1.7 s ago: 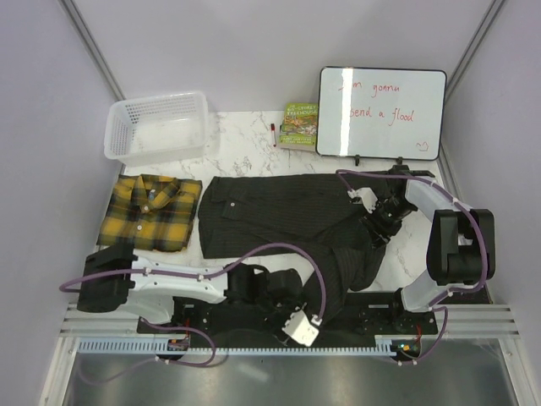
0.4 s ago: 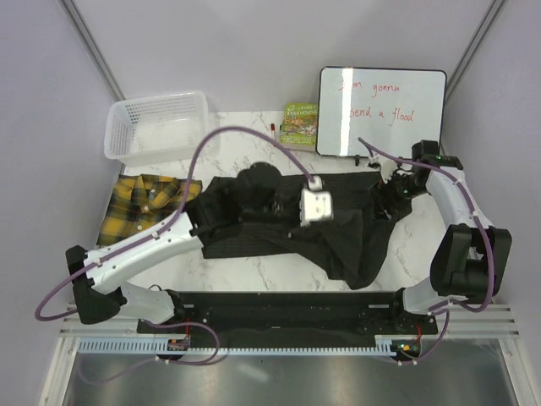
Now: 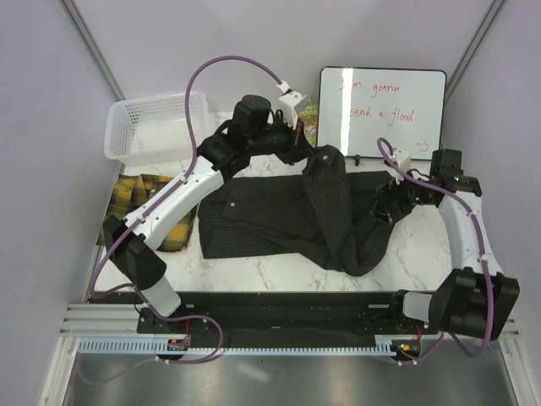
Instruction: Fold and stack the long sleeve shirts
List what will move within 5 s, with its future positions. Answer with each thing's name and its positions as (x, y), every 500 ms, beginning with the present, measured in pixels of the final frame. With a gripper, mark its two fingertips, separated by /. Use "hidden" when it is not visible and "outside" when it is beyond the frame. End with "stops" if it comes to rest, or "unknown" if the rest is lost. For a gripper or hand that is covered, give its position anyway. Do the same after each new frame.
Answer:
robot's left gripper: (317, 152)/(317, 152) (317, 171)/(317, 171) (317, 168)/(317, 168) (307, 173)/(315, 166) (272, 173)/(275, 204) (309, 218)/(299, 247) (307, 232)/(307, 232) (305, 252)/(305, 252) (346, 210)/(346, 210) (295, 130)/(295, 130) (293, 122)/(293, 122)
robot's right gripper: (370, 213)/(386, 197) (347, 187)/(365, 164) (304, 198)/(319, 176) (321, 178)/(321, 178) (314, 202)/(314, 202) (311, 222)/(311, 222) (310, 227)/(309, 218) (325, 197)/(329, 190) (331, 238)/(332, 234) (359, 215)/(368, 201) (346, 230)/(351, 219)

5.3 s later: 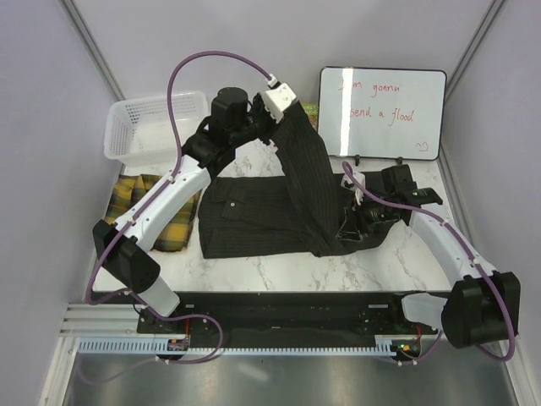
dark pinstriped long sleeve shirt: (300, 204) (300, 204) (298, 204) (301, 216) (304, 229) (305, 233) (305, 233) (305, 232) (305, 230) (304, 226) (304, 221)
robot's left gripper: (286, 117)/(286, 117) (282, 115)/(282, 115) (279, 128)/(279, 128) (289, 323)/(289, 323) (248, 225)/(250, 235) (217, 224)/(220, 233) (216, 225)/(218, 232) (217, 231)/(217, 231) (210, 224)/(210, 224) (205, 233)/(205, 233) (207, 217)/(207, 217)
robot's right gripper: (336, 236)/(341, 228) (333, 231)/(337, 226) (352, 212)/(352, 212) (365, 231)/(365, 231) (371, 248)/(371, 248) (374, 248)/(374, 248) (375, 249)/(375, 249) (375, 244)/(375, 244) (379, 230)/(379, 230) (385, 210)/(385, 210) (379, 195)/(379, 195)

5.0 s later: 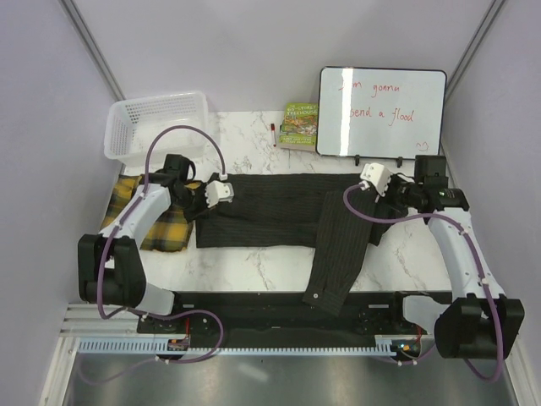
robot's left gripper: (208, 217)/(208, 217) (208, 212)/(211, 220) (224, 222)/(227, 228) (229, 215)/(231, 217) (266, 200)/(268, 210) (290, 200)/(291, 209) (234, 195)/(239, 202) (220, 217)/(224, 223) (214, 221)/(216, 225) (213, 218)/(216, 223) (215, 213)/(219, 220)
robot's right gripper: (379, 194)/(379, 194) (387, 213)/(395, 198) (386, 218)/(389, 216) (389, 193)/(394, 190) (398, 216)/(404, 210) (384, 254)/(387, 243) (374, 248)/(377, 237) (375, 239)/(375, 239) (394, 240)/(394, 240) (406, 265)/(406, 252) (389, 215)/(393, 209)

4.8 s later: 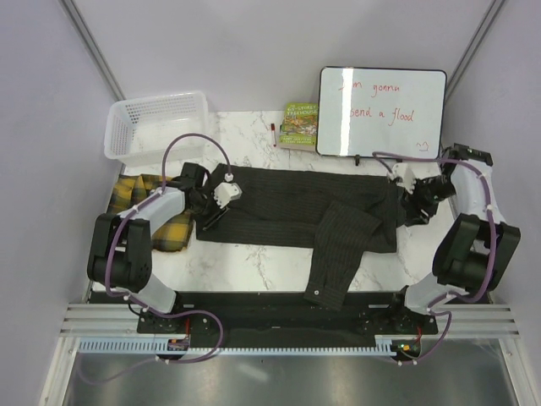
robot's left gripper: (212, 220)/(216, 227) (215, 216)/(219, 223) (213, 225)/(217, 232) (216, 221)/(220, 228) (217, 220)/(222, 228) (217, 220)/(222, 228) (218, 218)/(223, 226) (216, 215)/(221, 222) (216, 217)/(220, 224) (217, 219)/(222, 226) (218, 211)/(223, 218)
robot's right gripper: (404, 224)/(408, 213) (385, 231)/(387, 228) (391, 240)/(400, 229) (385, 213)/(394, 203) (374, 220)/(382, 211) (380, 209)/(380, 209) (372, 189)/(372, 189) (370, 179)/(370, 179) (371, 188)/(371, 188) stops

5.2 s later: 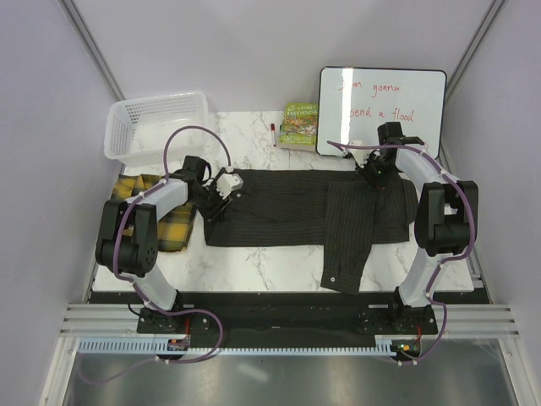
robot's left gripper: (218, 213)/(223, 220) (220, 217)/(220, 217) (220, 216)/(220, 216) (219, 211)/(219, 211) (220, 208)/(220, 208) (219, 206)/(223, 212) (306, 244)/(302, 258) (340, 272)/(333, 285) (338, 276)/(332, 284) (318, 267)/(318, 267) (276, 208)/(276, 208)
robot's right gripper: (371, 188)/(371, 188) (372, 189)/(372, 189) (376, 186)/(376, 186) (381, 189)/(381, 189) (383, 188)/(383, 188) (378, 193)/(384, 185) (384, 187)/(392, 183) (385, 214)/(389, 213) (384, 223)/(388, 223) (386, 228)/(390, 227) (387, 227)/(391, 226)

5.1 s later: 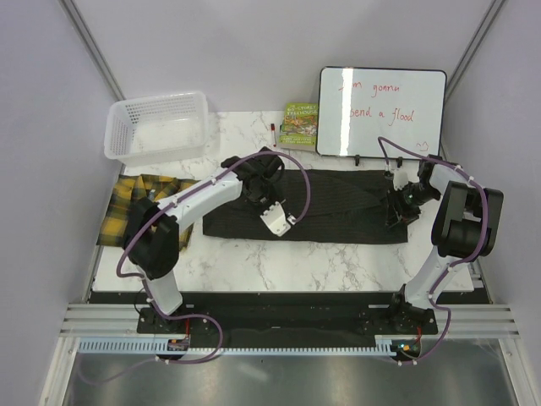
dark pinstriped long sleeve shirt: (310, 206) (309, 206) (312, 207) (316, 210) (323, 217) (335, 231) (338, 243) (312, 249) (279, 256) (266, 252) (254, 247)
robot's left gripper: (267, 202)/(267, 202) (248, 200)/(248, 200) (240, 196)/(235, 203) (241, 207)/(239, 215) (273, 246)/(271, 251) (296, 259)/(294, 266) (262, 245)/(263, 251) (248, 243)/(250, 248) (227, 217)/(231, 222) (226, 214)/(230, 219) (205, 198)/(210, 202)
robot's right gripper: (387, 226)/(391, 226) (386, 224)/(391, 224) (384, 221)/(389, 220) (374, 201)/(380, 199) (372, 205)/(377, 202) (376, 213)/(382, 210) (363, 220)/(368, 216) (330, 223)/(333, 217) (302, 225)/(306, 217) (327, 208)/(331, 204) (284, 190)/(287, 186)

